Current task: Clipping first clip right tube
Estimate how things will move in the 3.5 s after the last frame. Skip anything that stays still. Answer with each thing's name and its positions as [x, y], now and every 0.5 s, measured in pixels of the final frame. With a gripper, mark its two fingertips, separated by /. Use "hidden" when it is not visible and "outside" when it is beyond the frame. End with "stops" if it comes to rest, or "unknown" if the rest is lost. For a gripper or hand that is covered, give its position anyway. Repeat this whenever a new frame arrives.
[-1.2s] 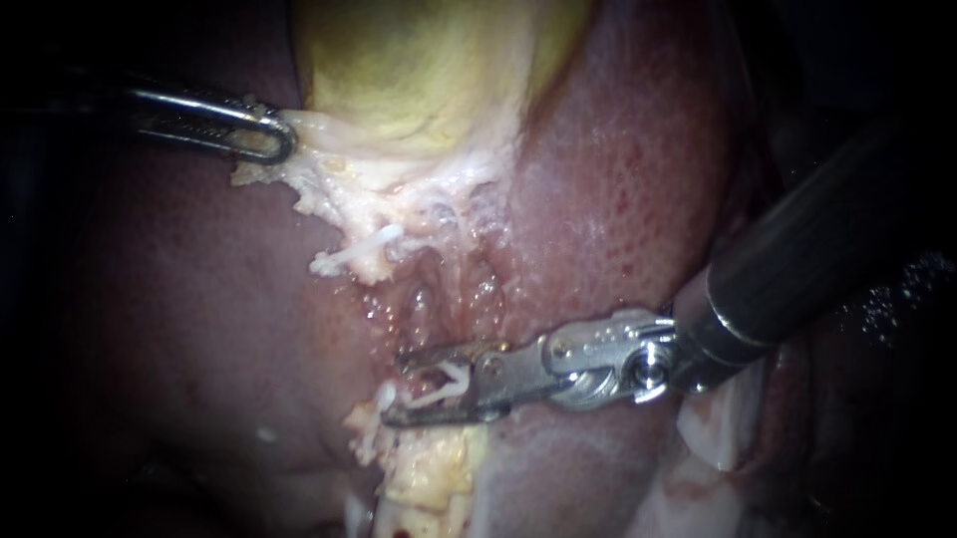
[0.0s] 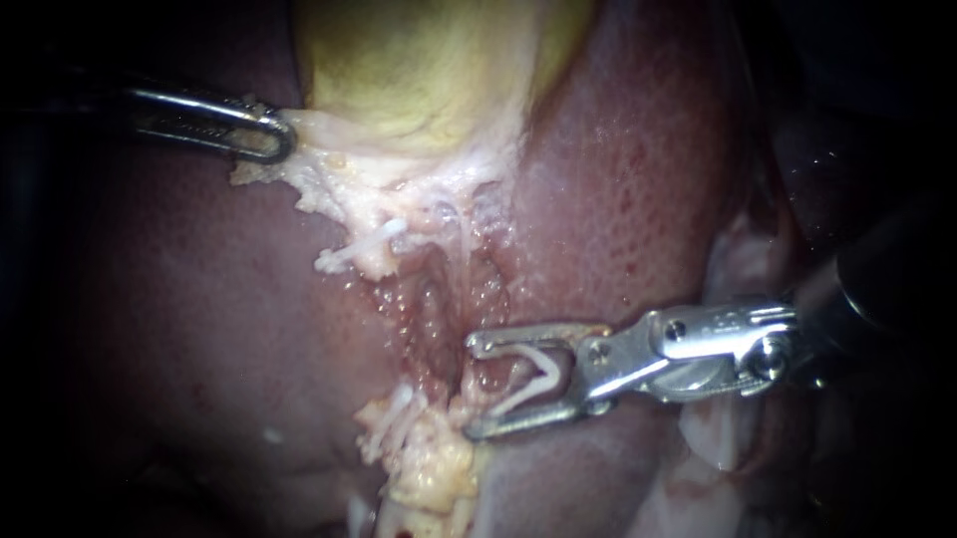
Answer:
white surgical clip: [523, 378] [537, 363] [534, 366] [496, 369] [478, 390] [469, 397] [463, 399] [457, 401]
right gripper: [470, 342]/[467, 432] [487, 324]/[486, 409] [484, 333]/[487, 412] [447, 339]/[449, 417] [427, 360]/[430, 439] [417, 373]/[419, 438] [409, 384]/[411, 431] [401, 395]/[402, 424]

